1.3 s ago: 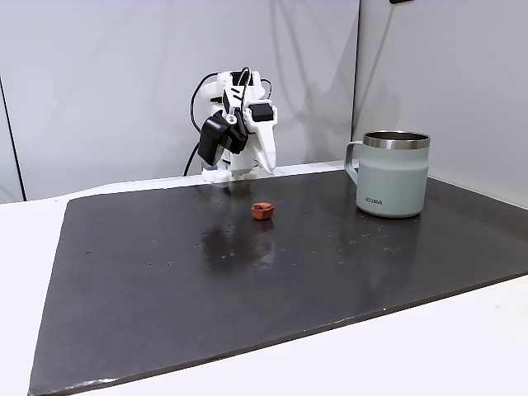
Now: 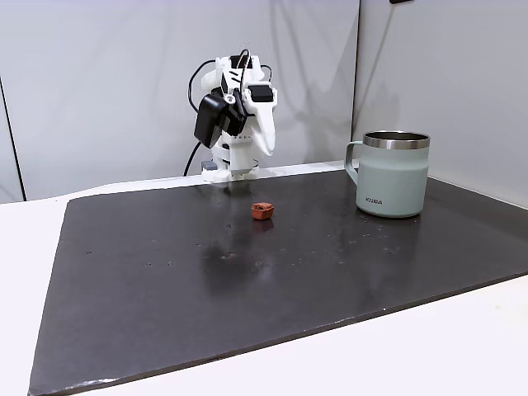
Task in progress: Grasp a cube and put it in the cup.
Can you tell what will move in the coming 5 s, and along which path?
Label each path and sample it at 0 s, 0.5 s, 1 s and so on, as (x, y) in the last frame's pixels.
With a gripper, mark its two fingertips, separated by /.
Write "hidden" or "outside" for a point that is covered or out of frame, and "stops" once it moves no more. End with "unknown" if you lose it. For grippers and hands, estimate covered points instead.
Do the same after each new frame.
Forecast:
small red-brown cube: (262, 211) (262, 211) (262, 211) (262, 211) (262, 211) (262, 211) (262, 211) (260, 208) (259, 196) (264, 156) (276, 125)
white robot gripper: (267, 153)/(271, 154) (260, 148)/(264, 150) (249, 168)/(253, 169) (252, 183)/(258, 184) (254, 189)/(272, 195) (253, 199)/(279, 211) (254, 207)/(275, 218) (254, 206)/(270, 215) (254, 195)/(267, 203) (259, 155)/(273, 162) (270, 124)/(286, 128)

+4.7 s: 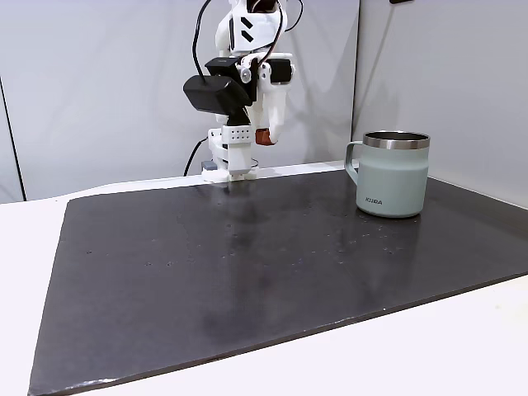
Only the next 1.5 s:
small red-brown cube: (265, 137) (284, 116) (365, 106) (388, 117)
white robot gripper: (258, 136)/(274, 142) (277, 116)/(294, 119) (356, 108)/(375, 108) (380, 119)/(399, 118)

